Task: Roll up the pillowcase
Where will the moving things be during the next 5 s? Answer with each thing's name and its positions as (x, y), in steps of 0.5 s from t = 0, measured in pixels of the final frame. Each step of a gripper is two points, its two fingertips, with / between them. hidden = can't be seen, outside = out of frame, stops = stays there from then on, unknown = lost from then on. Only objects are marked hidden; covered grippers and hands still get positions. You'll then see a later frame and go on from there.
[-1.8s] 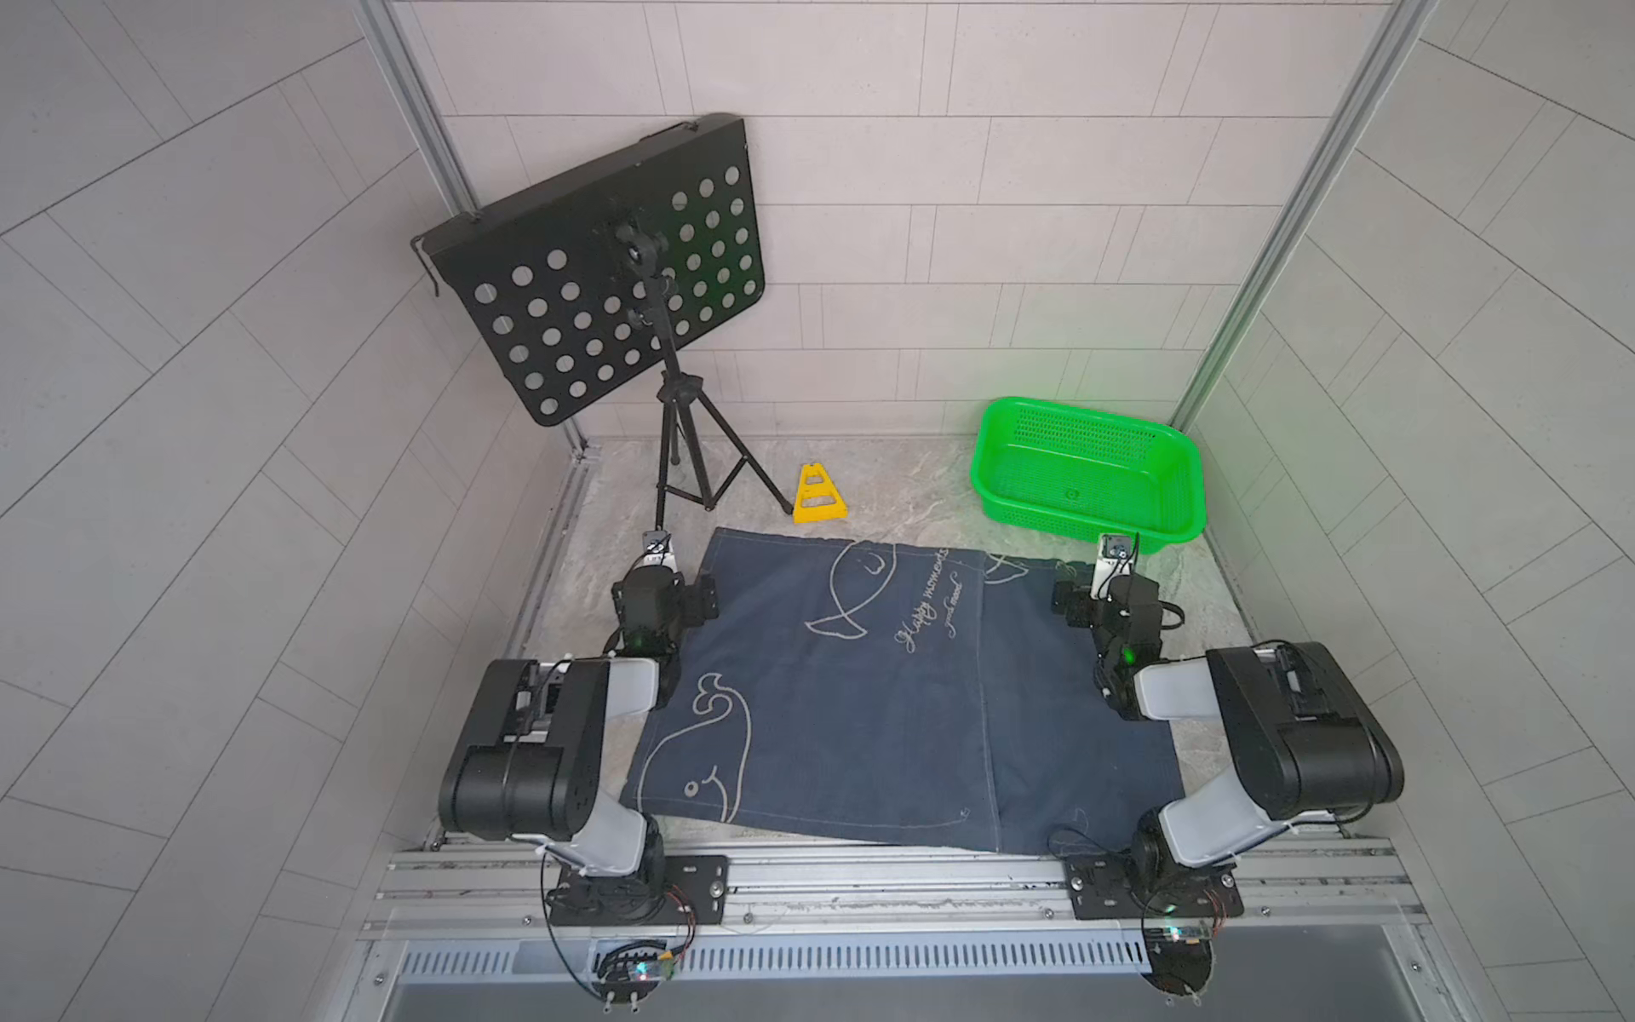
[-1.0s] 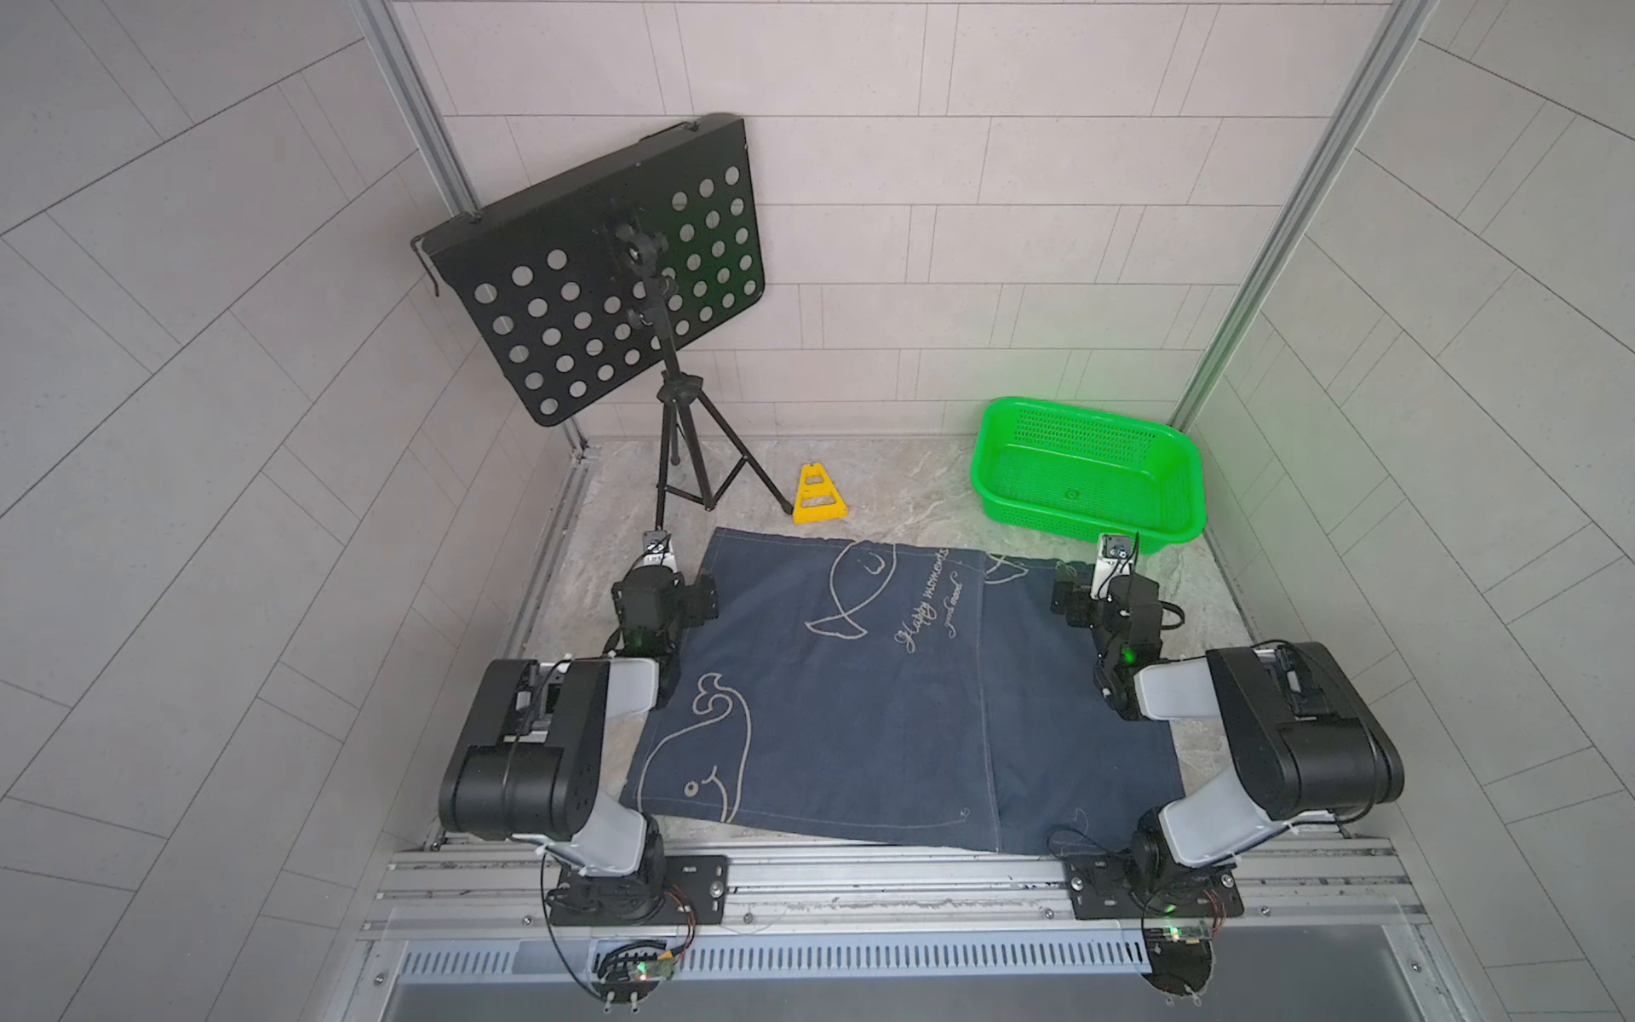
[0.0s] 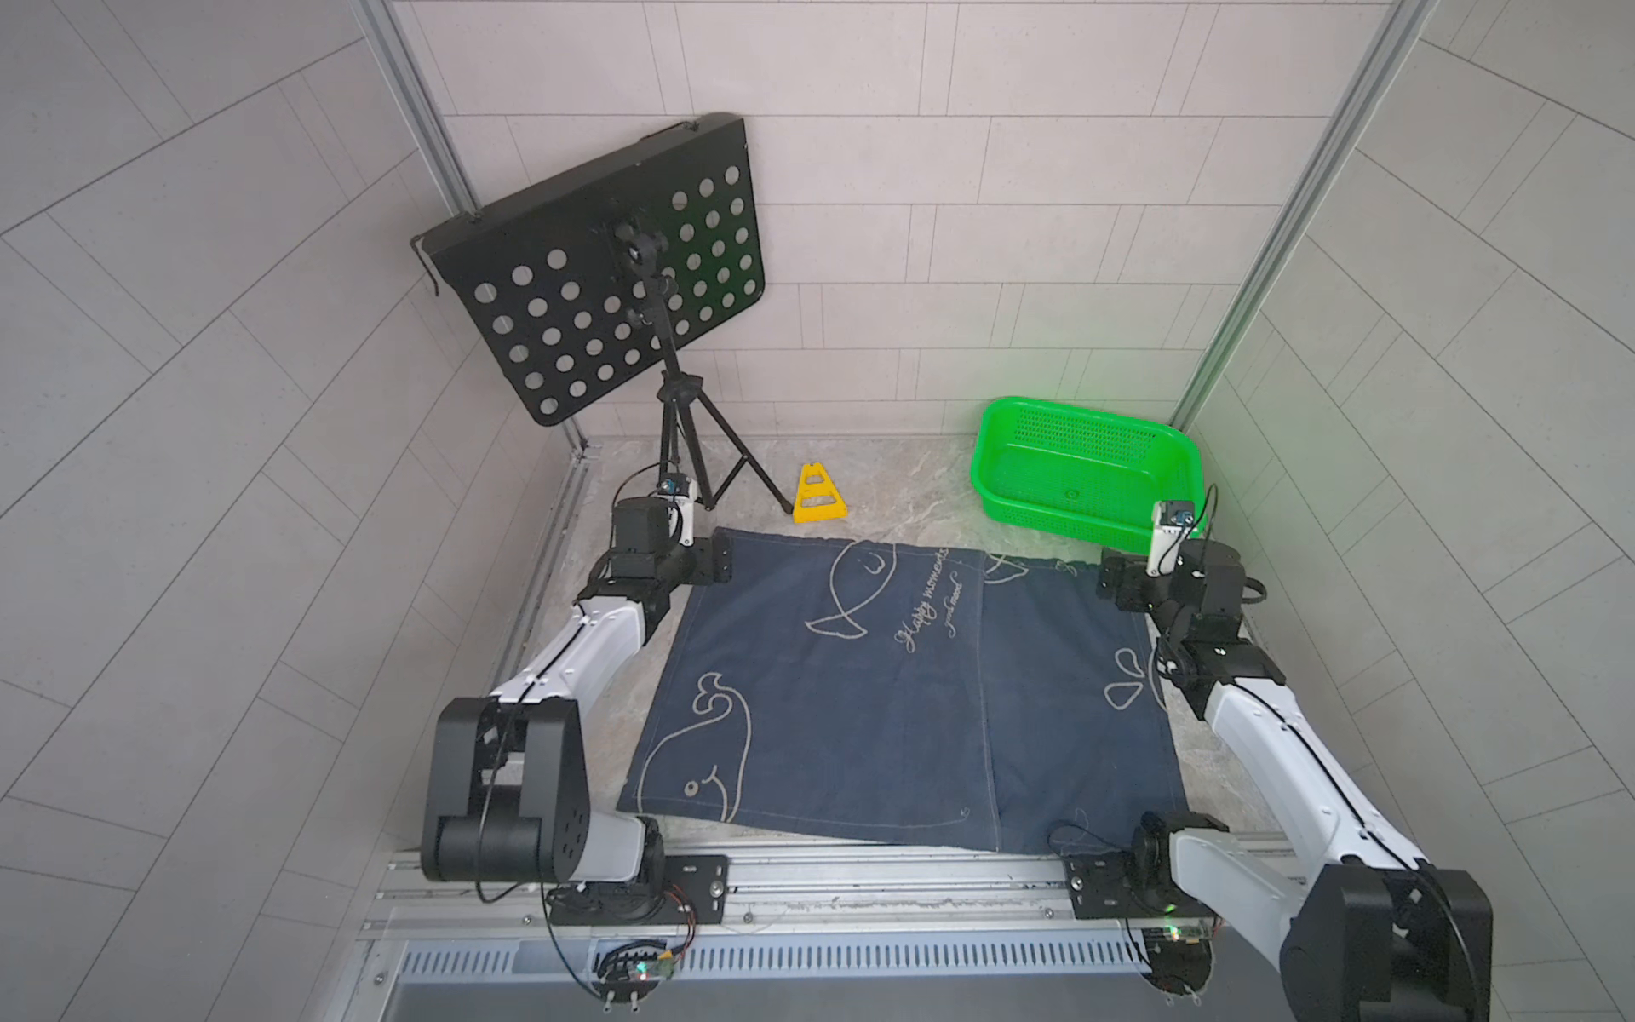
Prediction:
left gripper: (697, 567)/(733, 567) (738, 552)/(766, 554) (718, 547)/(746, 544) (718, 547)/(746, 547) (713, 547)/(736, 547) stops
right gripper: (1099, 585)/(1129, 595) (1119, 598)/(1142, 616) (1127, 600)/(1147, 618) (1129, 603)/(1147, 621) (1129, 603)/(1147, 621) (1129, 603)/(1147, 621) (1137, 577)/(1147, 600) (1120, 570)/(1132, 590) (1104, 562)/(1116, 580) (1110, 562)/(1116, 571) (1126, 550)/(1131, 558)

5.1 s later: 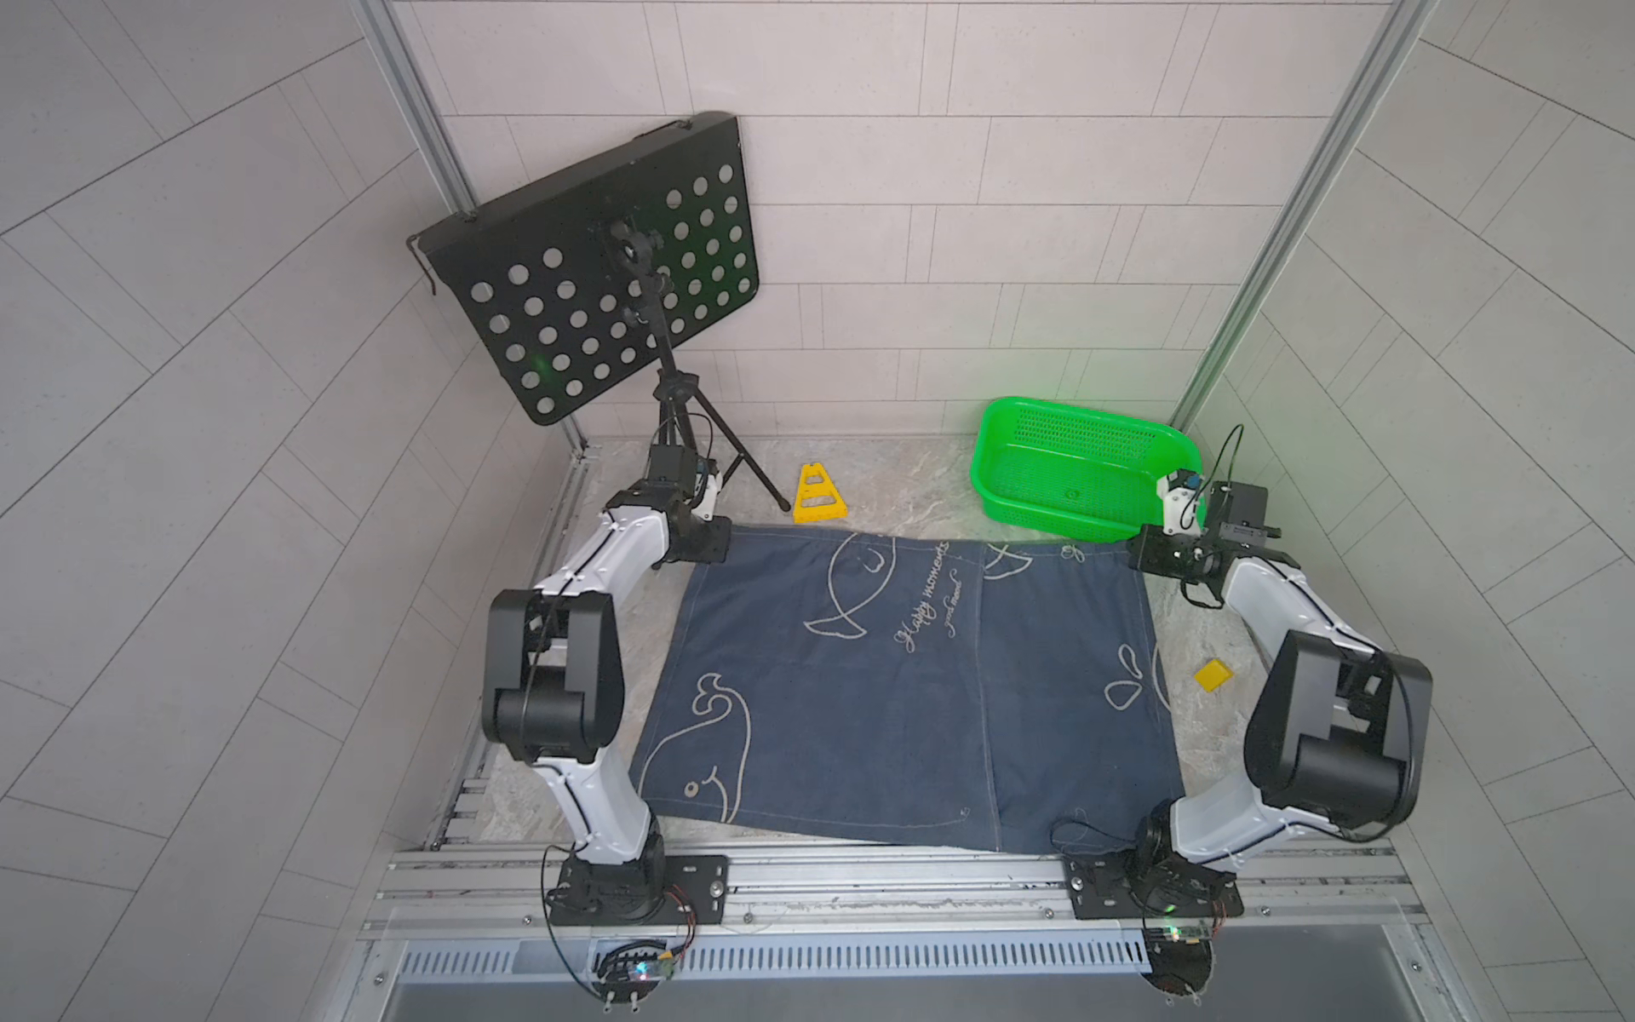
dark blue pillowcase: (910, 687) (912, 659) (907, 625) (903, 629) (899, 653) (897, 665) stops
left gripper: (715, 547)/(723, 544) (703, 501)/(708, 498) (703, 483)/(708, 480) (698, 507)/(703, 505) (689, 562)/(694, 559) (686, 600)/(691, 597) (682, 624)/(687, 621) (680, 649)/(685, 646) (680, 662)/(685, 659) (680, 670)/(691, 666) (669, 671)/(688, 667)
right gripper: (1129, 547)/(1134, 554) (1152, 524)/(1155, 531) (1147, 509)/(1149, 517) (1146, 543)/(1149, 551) (1141, 596)/(1144, 603) (1137, 634)/(1140, 641) (1140, 659)/(1143, 666) (1144, 678)/(1147, 686) (1142, 681)/(1147, 691) (1146, 682)/(1159, 697) (1126, 681)/(1146, 698)

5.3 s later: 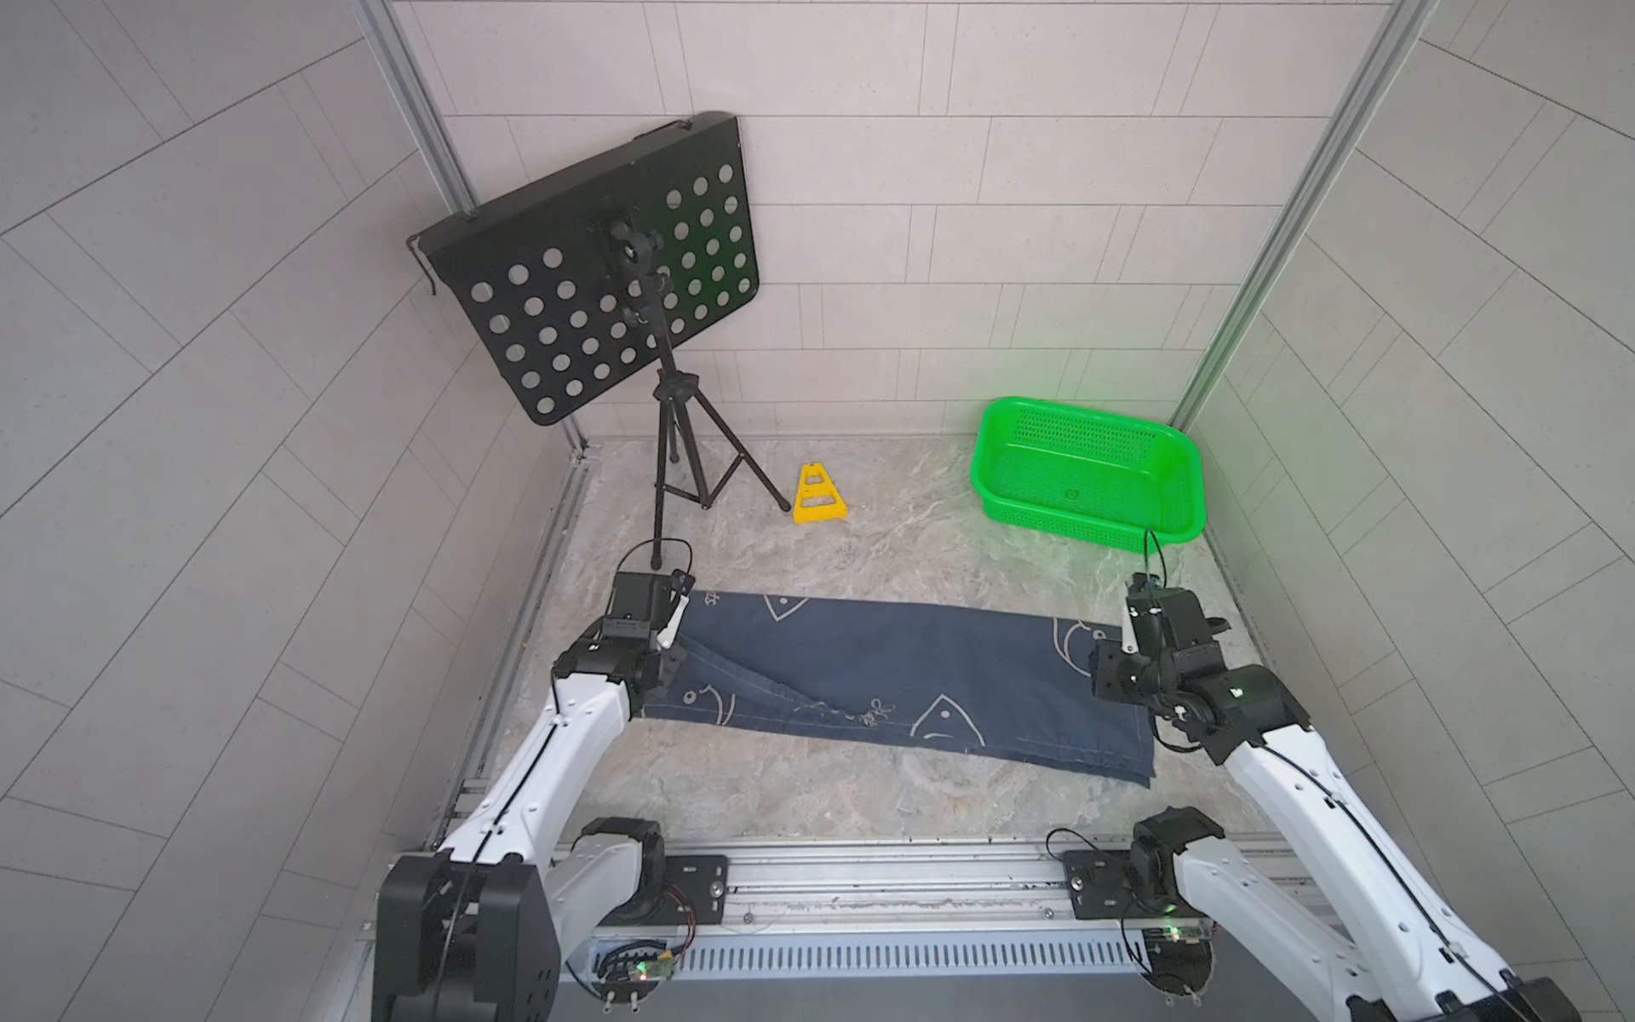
left gripper: (654, 667)/(677, 664) (652, 648)/(680, 643) (632, 659)/(665, 640) (633, 688)/(664, 667) (646, 688)/(674, 672) (650, 678)/(671, 666) (654, 668)/(667, 660) (650, 644)/(667, 634) (646, 619)/(669, 605) (638, 631)/(666, 616) (638, 660)/(670, 637)
right gripper: (1091, 680)/(1114, 695) (1037, 683)/(1062, 707) (985, 685)/(1014, 717) (972, 683)/(1002, 718) (971, 680)/(1001, 716) (970, 680)/(1001, 715) (968, 680)/(1001, 715) (967, 681)/(1000, 717) (960, 687)/(993, 723) (948, 693)/(982, 729) (945, 697)/(978, 733)

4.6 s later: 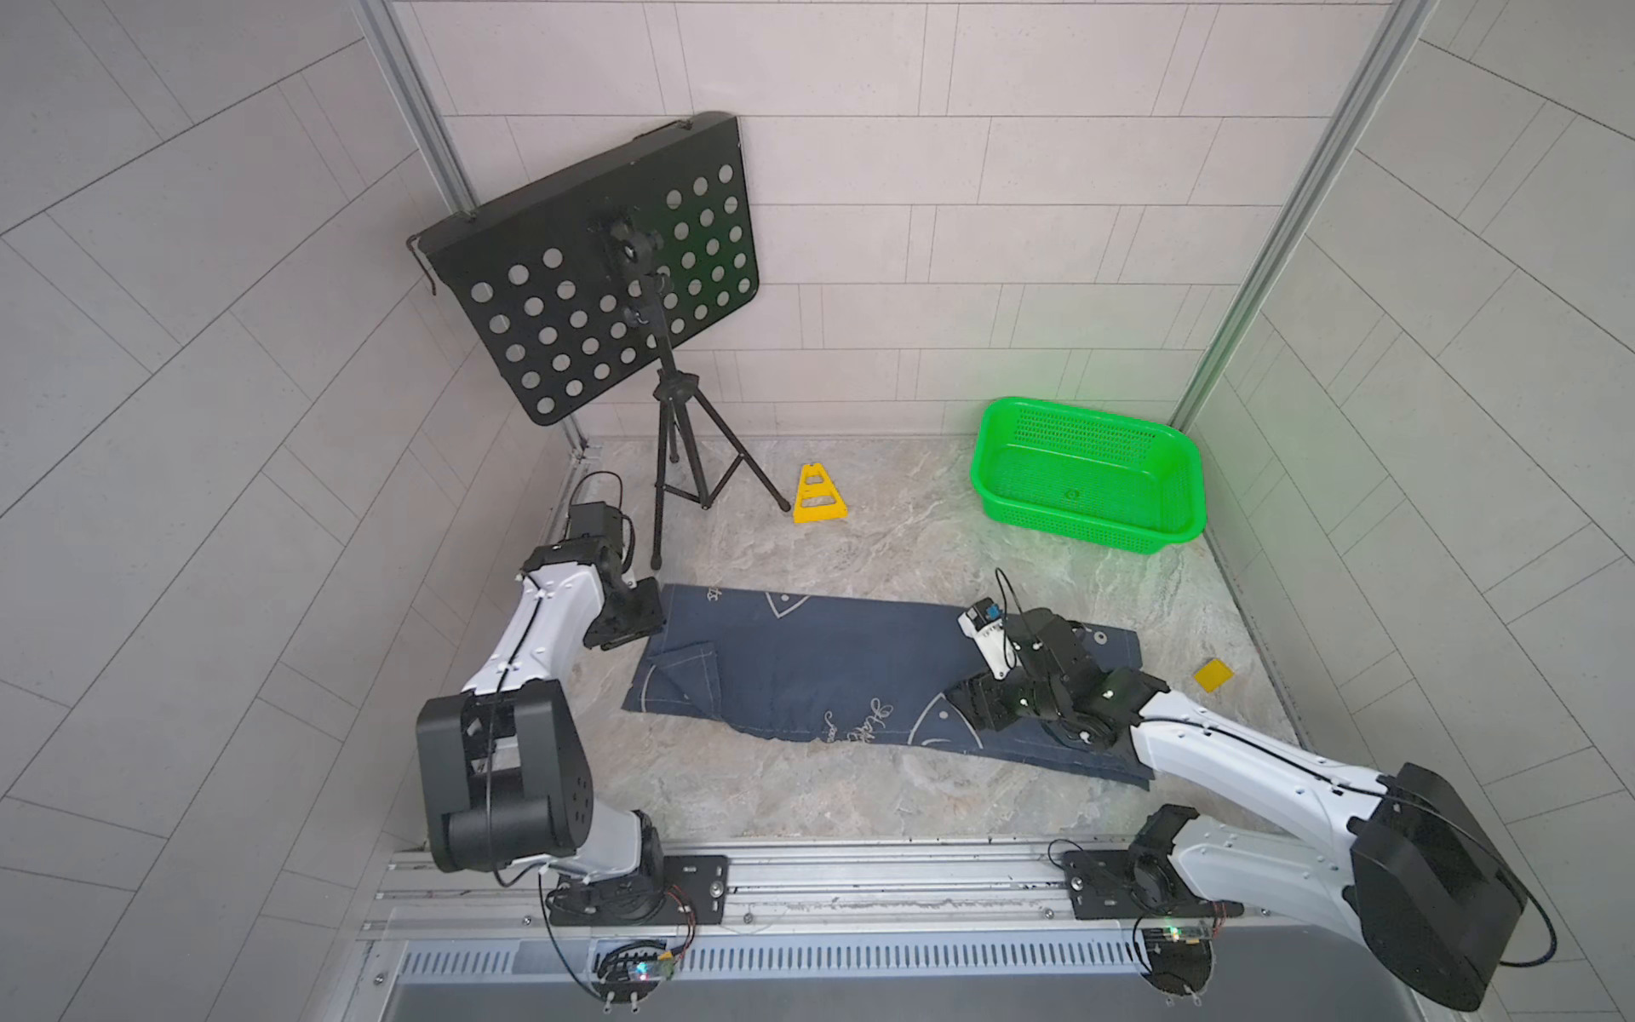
left gripper: (636, 641)/(664, 626) (639, 667)/(672, 641) (644, 660)/(663, 647) (654, 613)/(662, 608) (677, 560)/(682, 554) (674, 572)/(680, 567) (669, 591)/(676, 586) (667, 606)/(674, 600) (656, 617)/(669, 609) (645, 638)/(668, 629) (636, 653)/(664, 642)

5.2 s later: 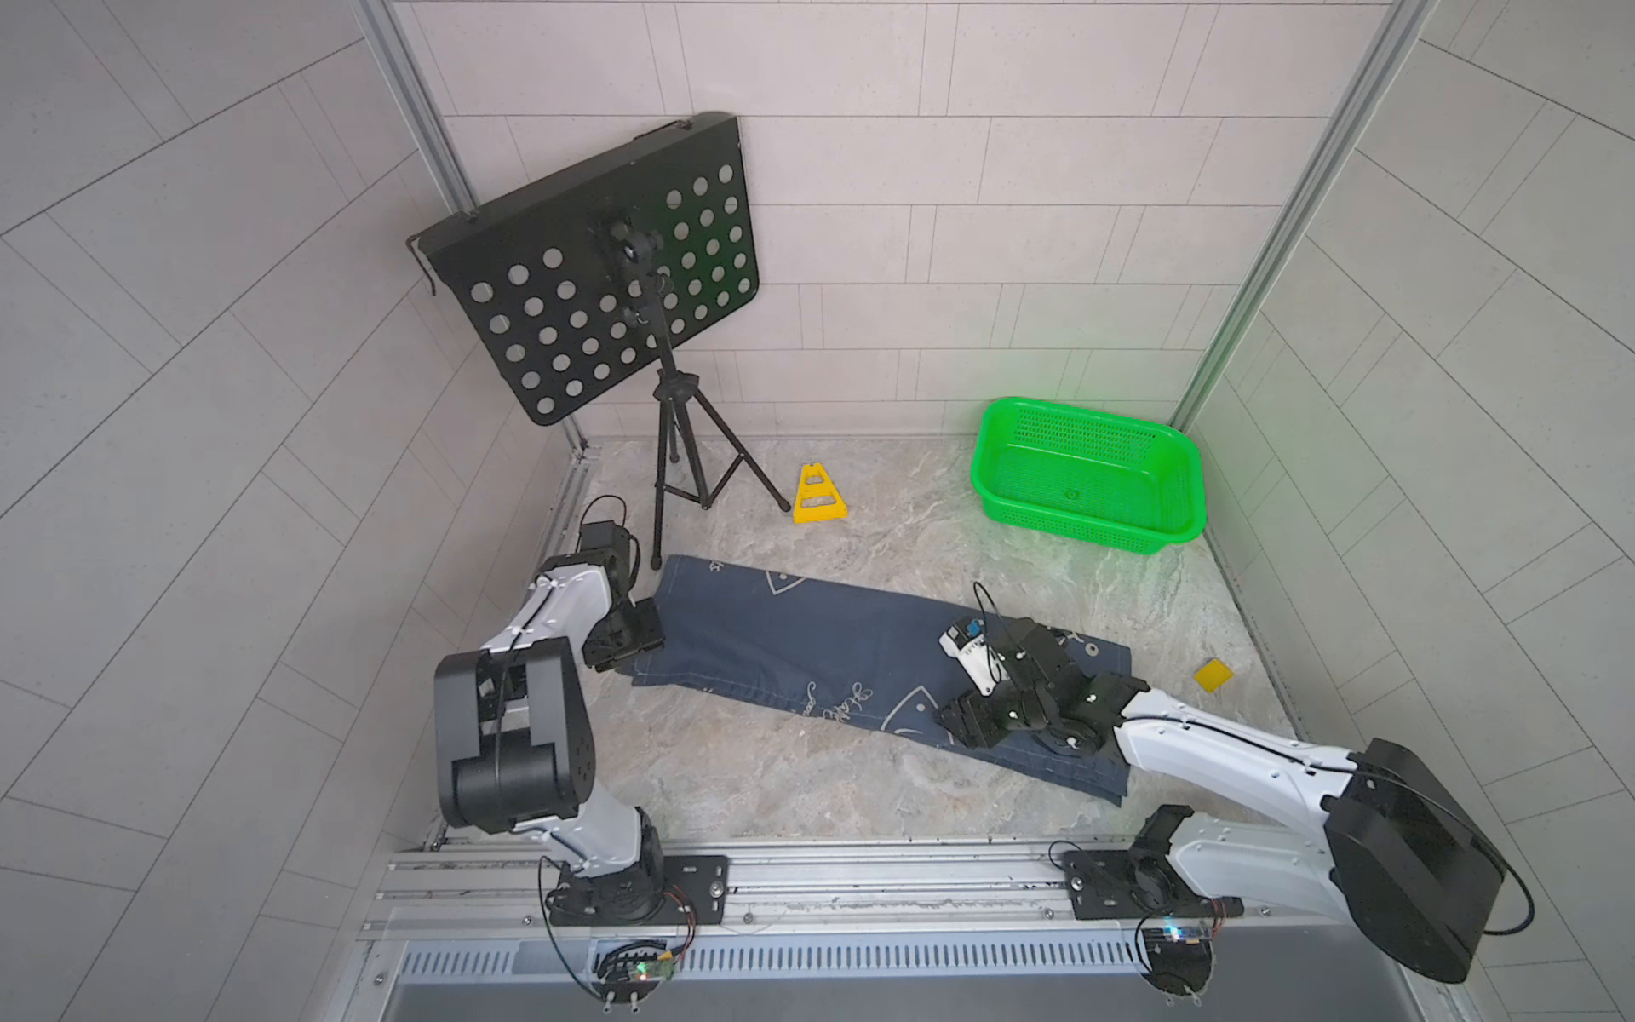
left gripper: (634, 657)/(662, 644) (636, 654)/(664, 641) (636, 644)/(664, 629) (633, 641)/(659, 630) (639, 641)/(657, 632) (640, 629)/(653, 621) (636, 609)/(648, 601) (632, 599)/(646, 592) (630, 601)/(647, 593) (628, 613)/(651, 606) (621, 593)/(649, 590)
right gripper: (935, 715)/(968, 746) (935, 715)/(968, 746) (935, 715)/(968, 746) (935, 715)/(968, 746) (935, 715)/(968, 746) (935, 717)/(967, 748) (937, 719)/(966, 750) (938, 722)/(966, 751) (942, 720)/(971, 749) (958, 710)/(989, 741) (1007, 705)/(1024, 731)

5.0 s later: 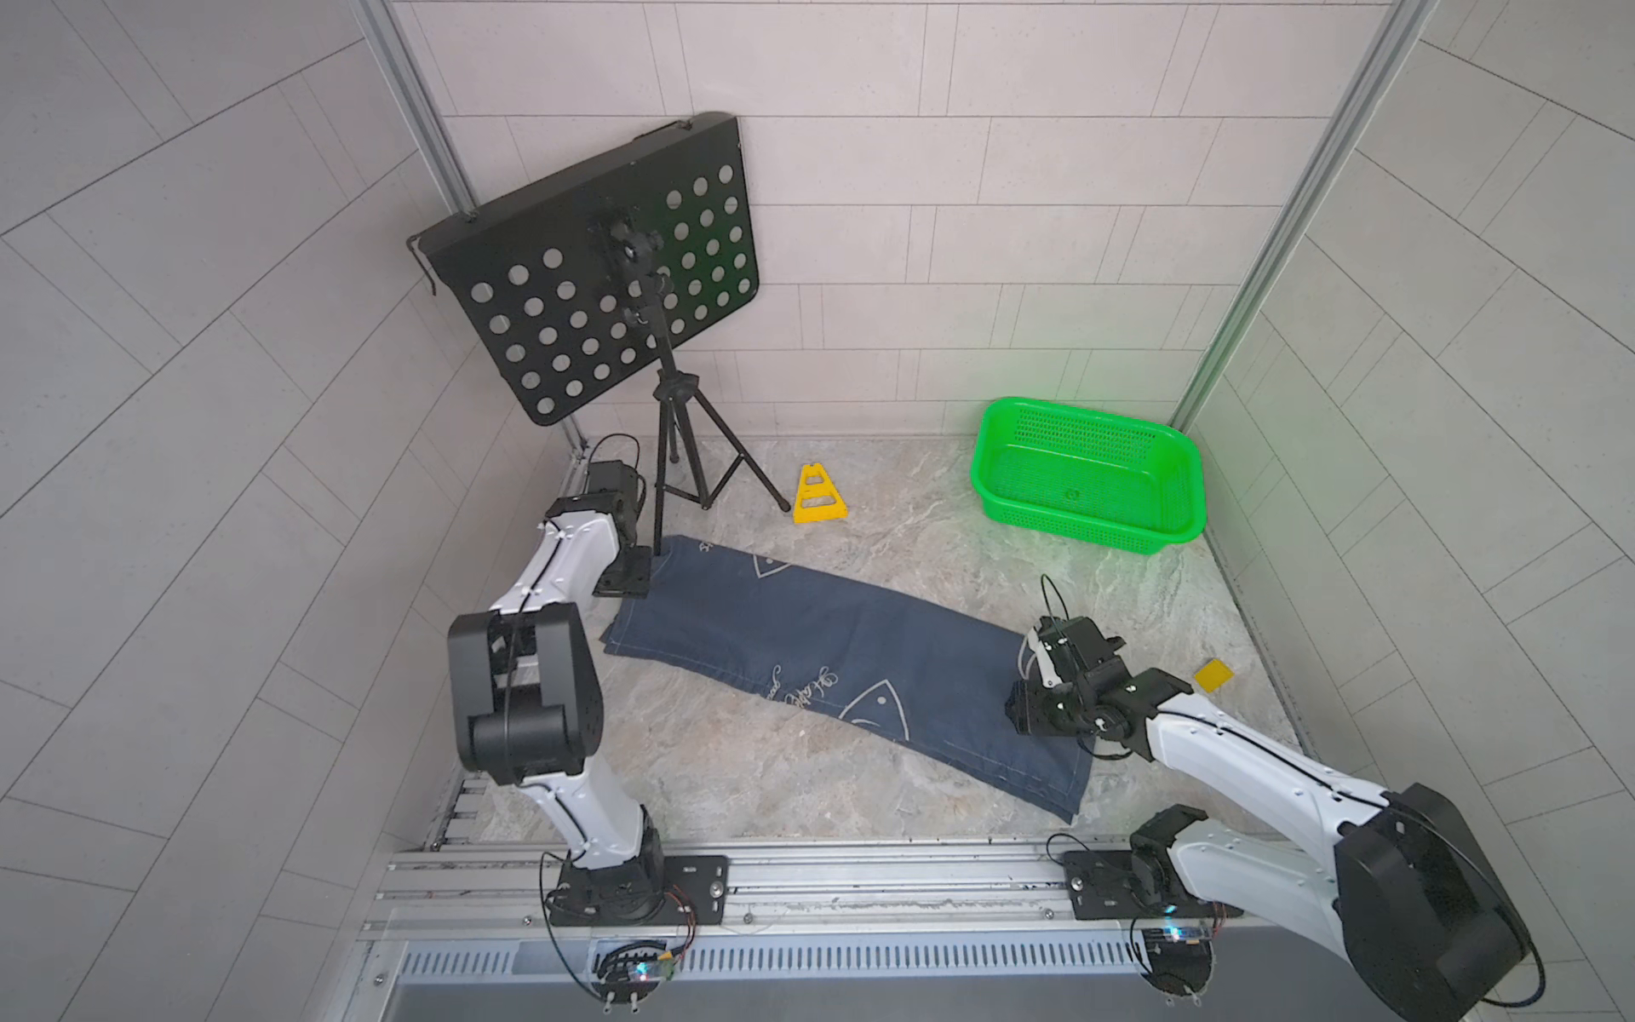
dark blue pillowcase: (858, 664) (869, 659) (876, 652) (876, 652) (876, 651) (876, 649) (874, 648) (866, 646) (847, 642) stops
left gripper: (621, 593)/(649, 590) (720, 623)/(749, 629) (741, 632)/(769, 637) (790, 637)/(816, 636) (875, 651)/(899, 640) (970, 713)/(997, 697) (989, 713)/(1020, 695) (974, 694)/(1005, 675) (942, 702)/(973, 682) stops
right gripper: (1007, 705)/(1024, 731) (1042, 685)/(1050, 703) (1054, 658)/(1063, 676) (1078, 666)/(1096, 693) (1097, 684)/(1121, 715) (1092, 678)/(1109, 700) (1080, 667)/(1087, 679) (1045, 650)/(1052, 660) (1004, 635)/(1012, 645) (985, 622)/(992, 632) (974, 602)/(982, 612)

